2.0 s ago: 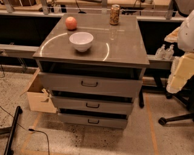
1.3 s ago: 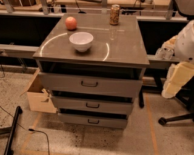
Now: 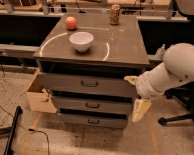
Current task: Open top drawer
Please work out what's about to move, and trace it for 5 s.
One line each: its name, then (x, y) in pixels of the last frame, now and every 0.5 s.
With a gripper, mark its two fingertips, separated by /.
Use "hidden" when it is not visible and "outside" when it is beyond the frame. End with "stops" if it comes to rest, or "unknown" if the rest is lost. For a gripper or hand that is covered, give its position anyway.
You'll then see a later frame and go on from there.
gray top drawer: (90, 82) (90, 82) (90, 82) (90, 82) (90, 82) (90, 82) (90, 82) (90, 84) (89, 85) (89, 86) (89, 87)
robot gripper with yellow fingers: (124, 78)/(135, 121) (116, 80)/(128, 119) (112, 78)/(123, 114) (110, 74)/(119, 108) (109, 74)/(116, 104) (108, 76)/(113, 99) (109, 77)/(110, 93) (109, 80)/(110, 92) (109, 81)/(110, 94) (110, 84)/(112, 94) (113, 77)/(120, 98)

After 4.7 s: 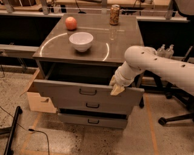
robot gripper with yellow fingers: (110, 84)/(112, 94) (115, 74)/(125, 100) (119, 75)/(128, 98) (122, 82)/(127, 93) (123, 85)/(125, 87) (121, 81)/(123, 83) (118, 81)/(120, 82) (115, 82)/(117, 83) (112, 83)/(114, 84) (110, 83)/(111, 85) (109, 84)/(110, 85)

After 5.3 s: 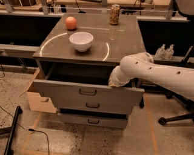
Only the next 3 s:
gray top drawer: (89, 87) (88, 90) (87, 92) (86, 95) (85, 100) (84, 103) (84, 105)
robot gripper with yellow fingers: (109, 84)/(110, 86) (109, 86)/(110, 88) (110, 91)/(111, 93) (112, 99)/(114, 101) (115, 107)/(117, 109) (117, 113)/(119, 115) (119, 117)/(122, 119)

